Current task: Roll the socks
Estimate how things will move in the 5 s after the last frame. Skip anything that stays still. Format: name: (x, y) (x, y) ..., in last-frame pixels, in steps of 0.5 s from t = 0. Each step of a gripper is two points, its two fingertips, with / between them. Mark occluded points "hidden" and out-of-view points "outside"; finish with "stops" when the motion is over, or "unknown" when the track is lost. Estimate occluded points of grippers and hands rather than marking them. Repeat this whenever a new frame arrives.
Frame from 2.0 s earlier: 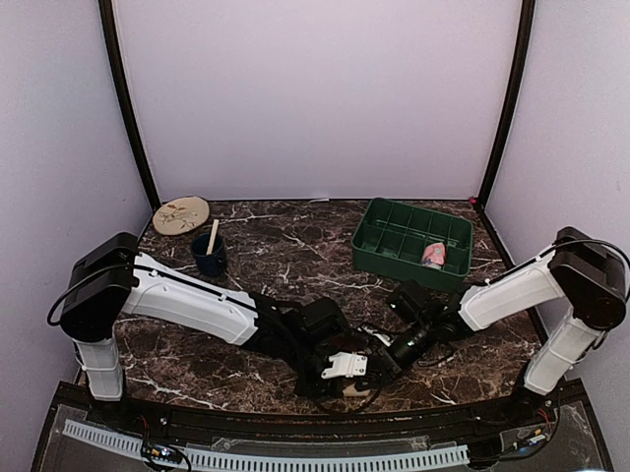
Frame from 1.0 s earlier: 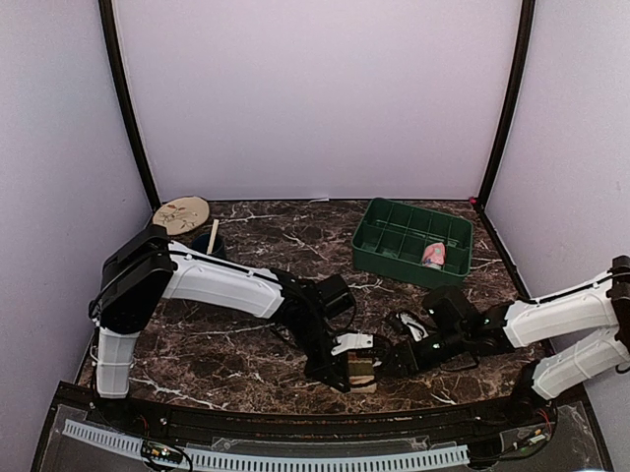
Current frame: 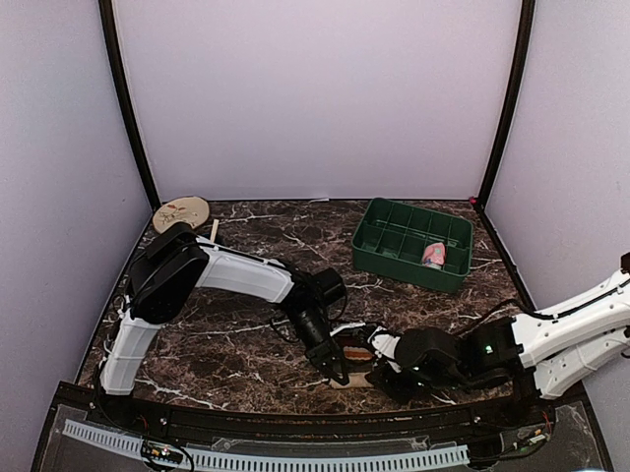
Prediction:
striped tan and maroon socks: (356, 364) (356, 360) (354, 359) (353, 357) (352, 356) (348, 353) (345, 359) (345, 360) (345, 361) (347, 363) (350, 364)
robot's left gripper: (346, 382)/(346, 382) (345, 380)/(345, 380) (344, 377)/(344, 377) (344, 376)/(344, 376) (343, 375)/(343, 375) (339, 368)/(341, 369) (332, 358)/(336, 358) (310, 341)/(316, 344) (305, 348)/(310, 358) (319, 355)/(323, 370) (336, 370)/(336, 389)
robot's right gripper: (367, 377)/(377, 364) (352, 390)/(359, 373) (355, 388)/(360, 371) (357, 380)/(362, 365) (355, 379)/(356, 372) (354, 376)/(354, 374) (353, 375)/(353, 373) (351, 379)/(352, 378) (353, 380)/(353, 380) (352, 384)/(353, 383) (355, 387)/(355, 387)

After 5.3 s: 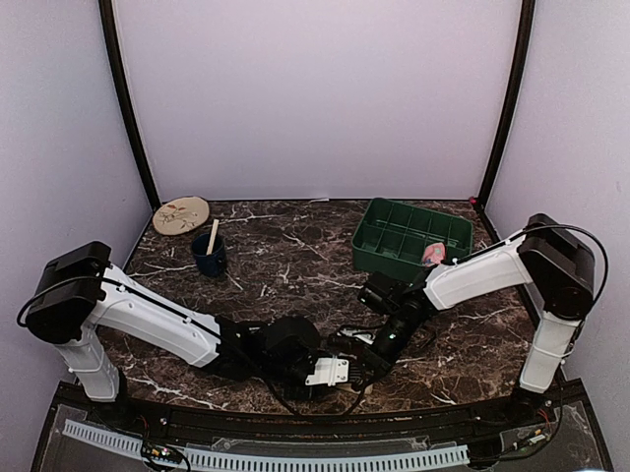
striped tan and maroon socks: (352, 365) (357, 368) (360, 371) (364, 373) (367, 373) (367, 372) (363, 367) (359, 364) (357, 363) stops
robot's left gripper: (337, 372)/(335, 390) (344, 374)/(341, 392) (348, 385)/(346, 395) (354, 389)/(352, 396) (353, 388)/(351, 395) (356, 387)/(355, 392) (349, 380)/(348, 383) (349, 380)/(349, 383) (349, 379)/(348, 381) stops
robot's right gripper: (355, 388)/(356, 388) (356, 389)/(356, 388) (360, 390)/(360, 390) (365, 386)/(371, 383) (380, 360)/(388, 357) (386, 345)/(396, 339) (389, 356)/(400, 348) (366, 382)/(375, 368) (360, 389)/(368, 370) (361, 382)/(367, 365) (360, 376)/(361, 374)

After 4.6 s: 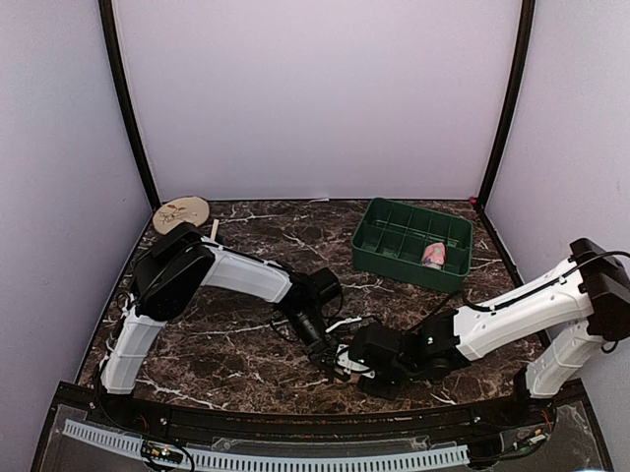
striped tan and maroon socks: (355, 363) (352, 361) (347, 359) (345, 360) (348, 363) (352, 365) (354, 366) (354, 368) (356, 370) (360, 371) (366, 371)
robot's left gripper: (348, 378)/(348, 380) (346, 374)/(345, 376) (339, 365)/(340, 367) (331, 346)/(334, 349) (315, 341)/(319, 348) (318, 339)/(323, 350) (338, 360)/(340, 378) (341, 364)/(341, 383) (343, 365)/(342, 385) (351, 369)/(350, 380) (355, 374)/(354, 381)
robot's right gripper: (361, 381)/(366, 365) (360, 376)/(360, 374) (353, 375)/(354, 373) (351, 375)/(351, 374) (355, 379)/(356, 377) (359, 377)/(360, 377) (359, 378)/(359, 378) (359, 380)/(360, 380) (359, 380)/(360, 380) (362, 381)/(363, 381) (365, 375)/(371, 374)

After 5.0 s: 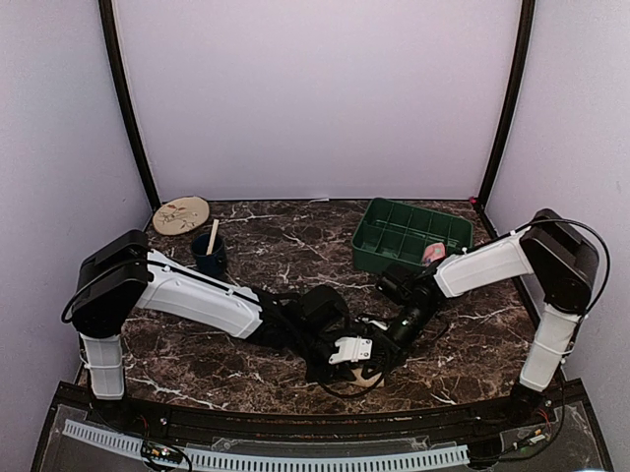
striped tan and maroon socks: (366, 371) (367, 374) (364, 376) (362, 375) (360, 375) (360, 375) (359, 375) (357, 375) (354, 373) (346, 366) (342, 361)
robot's left gripper: (355, 374)/(354, 381) (354, 379)/(353, 384) (350, 378)/(349, 383) (349, 379)/(349, 382) (349, 379)/(348, 382) (349, 380)/(348, 383) (348, 381)/(348, 384) (348, 381)/(347, 384) (347, 380)/(346, 382) (337, 365)/(339, 368) (314, 338)/(317, 341)
robot's right gripper: (365, 376)/(370, 375) (370, 363)/(379, 363) (381, 344)/(392, 343) (389, 326)/(402, 324) (387, 343)/(400, 337) (377, 376)/(389, 366) (355, 391)/(368, 372) (358, 391)/(369, 372) (359, 389)/(364, 381) (352, 380)/(354, 376) (344, 375)/(346, 372)

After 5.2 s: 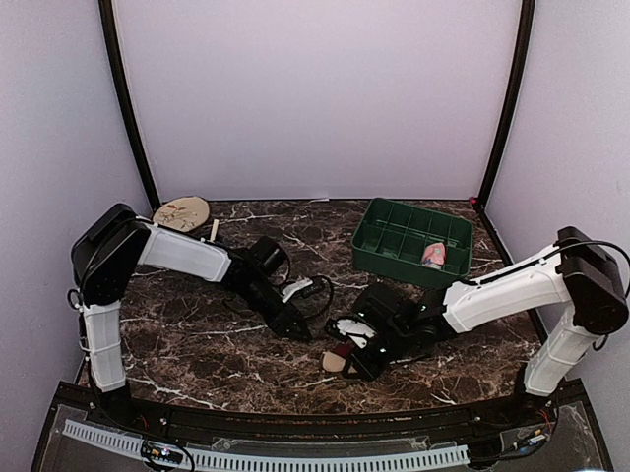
striped tan and maroon socks: (342, 360) (346, 360) (351, 361) (352, 361) (352, 361) (352, 361) hidden hidden hidden (361, 339) (361, 279)
robot's left gripper: (306, 334)/(310, 339) (314, 335)/(319, 351) (333, 350)/(333, 371) (340, 358)/(336, 379) (343, 361)/(338, 382) (348, 360)/(343, 380) (350, 364)/(347, 375) (353, 364)/(352, 373) (357, 364)/(356, 372) (350, 358)/(350, 364) (351, 307)/(354, 312)
robot's right gripper: (345, 374)/(347, 371) (350, 372)/(352, 371) (354, 375)/(356, 375) (356, 376)/(358, 377) (352, 374)/(354, 375) (349, 374)/(351, 375) (351, 375)/(353, 376) (352, 372)/(364, 380) (364, 354)/(378, 362) (383, 314)/(398, 321) (409, 287)/(424, 294)

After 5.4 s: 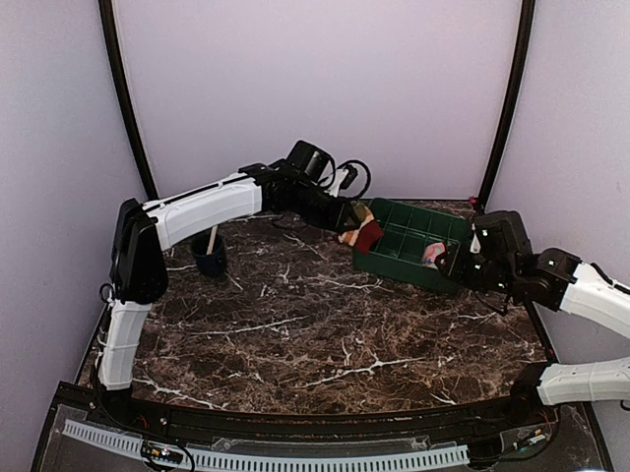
striped tan and maroon socks: (361, 228) (367, 228) (360, 224) (348, 218) (323, 221) (293, 235) (282, 256) (282, 277) (287, 286) (290, 289) (291, 291)
green divided tray: (412, 244) (412, 244) (412, 244) (400, 247) (367, 256) (333, 269) (325, 272) stops
pink rolled socks: (433, 256) (433, 256) (433, 256) (423, 256) (392, 262) (358, 276) (349, 279) stops
robot's left gripper: (356, 226)/(361, 227) (363, 226)/(367, 226) (355, 222)/(359, 222) (345, 209)/(350, 210) (319, 217)/(324, 218) (278, 232)/(283, 233) (297, 232)/(303, 233) (277, 253)/(283, 255) (281, 268)/(287, 270) (286, 268)/(291, 271) (295, 276)/(300, 278)
robot's right gripper: (438, 259)/(450, 265) (414, 235)/(428, 238) (394, 242)/(406, 244) (395, 255)/(398, 255) (359, 269)/(359, 269) (309, 280)/(317, 281) (355, 245)/(367, 247) (390, 238)/(402, 240) (393, 249)/(404, 251) (394, 254)/(405, 255) (396, 256)/(407, 257)

